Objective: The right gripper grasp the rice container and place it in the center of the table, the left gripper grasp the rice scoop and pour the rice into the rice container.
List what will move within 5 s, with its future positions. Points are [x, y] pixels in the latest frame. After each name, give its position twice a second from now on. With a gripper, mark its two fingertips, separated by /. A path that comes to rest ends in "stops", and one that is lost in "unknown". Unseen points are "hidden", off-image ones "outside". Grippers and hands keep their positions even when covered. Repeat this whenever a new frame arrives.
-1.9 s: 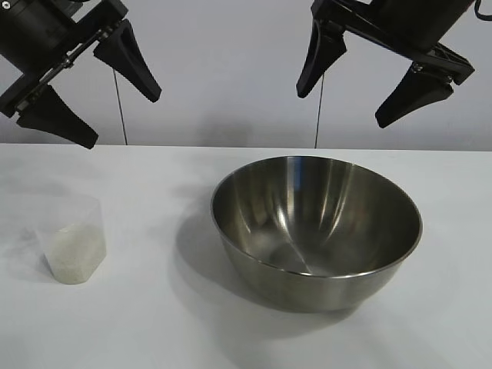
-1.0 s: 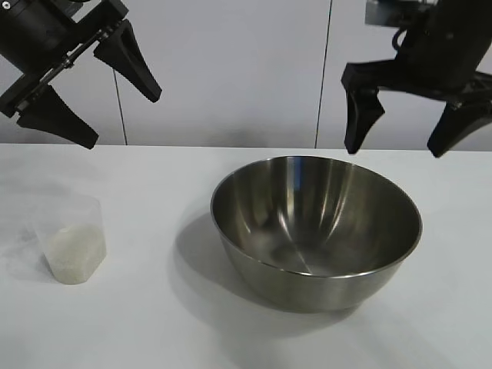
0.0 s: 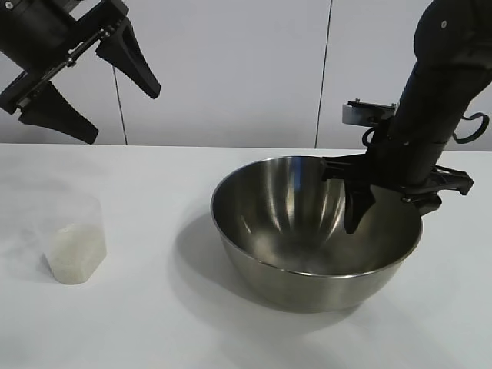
stainless steel bowl: [317, 233] [290, 224] [272, 231] [267, 198] [220, 216] [214, 235] [211, 237] stops
right gripper: [350, 232]/[407, 224] [362, 234]/[375, 233] [346, 235]/[357, 234] [339, 215]/[349, 218] [299, 226]/[310, 229] [290, 239]/[307, 240] [266, 190]/[325, 206] [379, 127]/[448, 131] outside outside outside

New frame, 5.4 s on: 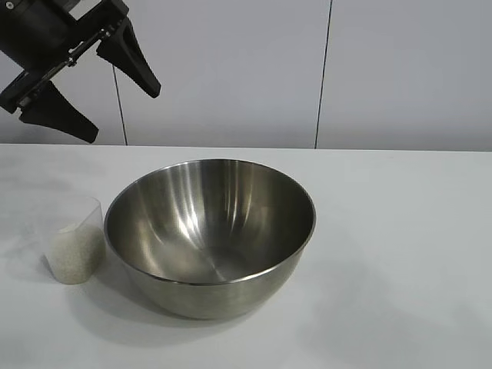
left gripper: [157, 95]/[94, 140] [157, 95]/[94, 140] [158, 92]/[95, 137] [159, 87]/[98, 131] outside outside outside [4, 226]/[0, 240] [15, 255]/[11, 269] [36, 246]/[34, 259] [51, 232]/[46, 244]

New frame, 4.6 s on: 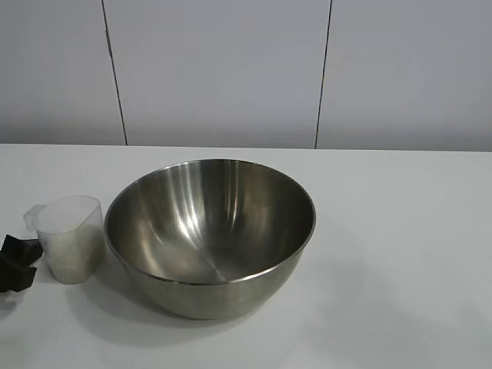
clear plastic rice scoop: [70, 239] [72, 238] [68, 235] [65, 230] [69, 192] [88, 116] [146, 140] [202, 164] [209, 159] [212, 157] [231, 160]
left gripper: [41, 241]/[40, 254] [54, 228]/[48, 240] [51, 217]/[46, 230] [48, 205]/[45, 218] [55, 161]/[52, 175] [79, 77]/[75, 90] [160, 99]/[155, 110] [239, 121]/[233, 130] [255, 117]/[253, 128] [262, 116]/[263, 129] [270, 114]/[270, 126]

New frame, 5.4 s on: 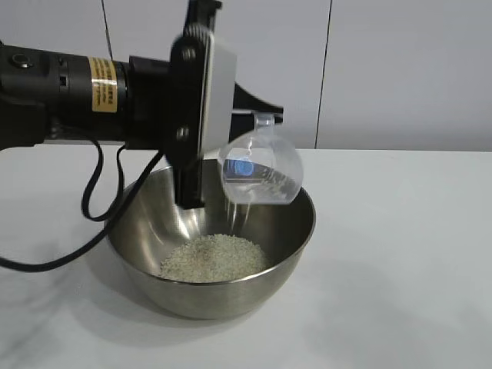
clear plastic rice scoop: [261, 164] [194, 175] [128, 186] [76, 203] [81, 231] [86, 232] [91, 233] stops
left gripper: [283, 110]/[282, 120] [202, 133]/[201, 143] [120, 157]/[120, 167] [57, 182]/[56, 193] [64, 204]/[62, 217] [57, 190]/[54, 204] [50, 176]/[47, 190] [46, 168]/[42, 182] outside outside outside

